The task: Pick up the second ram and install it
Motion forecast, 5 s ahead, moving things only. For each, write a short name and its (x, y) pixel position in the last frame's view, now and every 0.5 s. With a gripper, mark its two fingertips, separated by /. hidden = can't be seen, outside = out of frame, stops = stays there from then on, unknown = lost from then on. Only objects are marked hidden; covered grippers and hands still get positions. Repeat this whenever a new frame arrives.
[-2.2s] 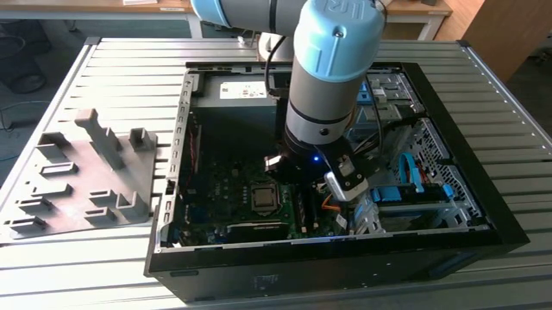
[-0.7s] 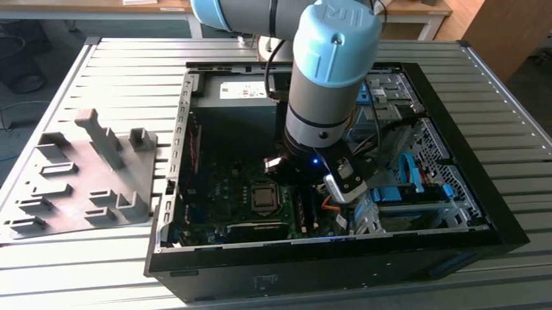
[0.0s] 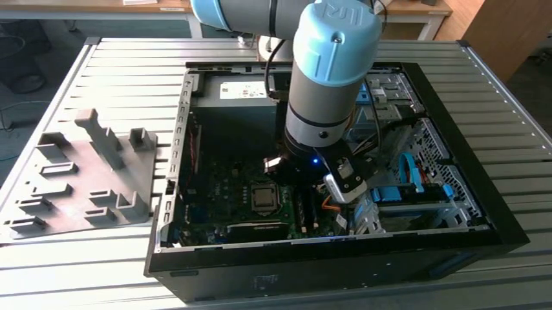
gripper: (312, 196)/(306, 196) (313, 194)/(306, 194) (314, 188)/(308, 188) (315, 183)/(309, 183) (313, 181)/(313, 181) stops

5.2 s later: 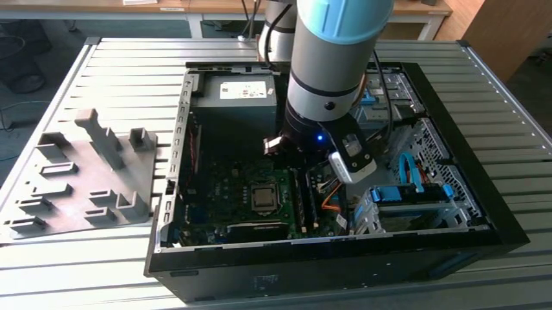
gripper: (311, 181)/(311, 181) (311, 181)/(311, 181) (311, 182)/(311, 182) (311, 183)/(310, 183) (310, 184)/(310, 184) (309, 181)/(309, 181) (307, 174)/(307, 174) stops

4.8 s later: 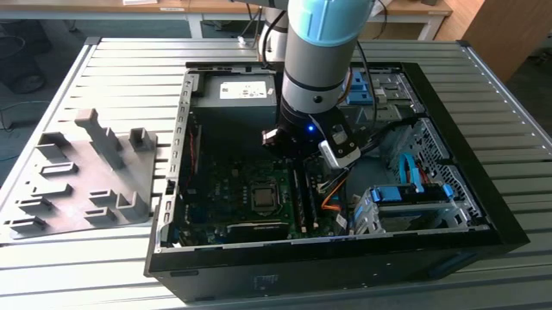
gripper: (306, 170)/(306, 170) (307, 171)/(306, 171) (307, 177)/(307, 177) (308, 185)/(308, 185) (309, 194)/(309, 194) (310, 199)/(310, 199) (310, 202)/(310, 202) (310, 203)/(310, 203) (310, 201)/(310, 201) (311, 198)/(311, 198) (310, 188)/(309, 188)

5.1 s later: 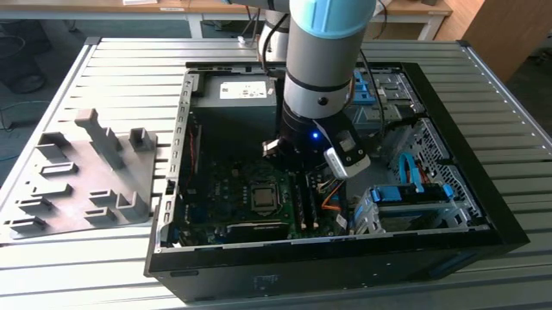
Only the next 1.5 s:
gripper: (309, 187)/(309, 187) (311, 182)/(310, 182) (313, 175)/(312, 175) (314, 169)/(314, 169)

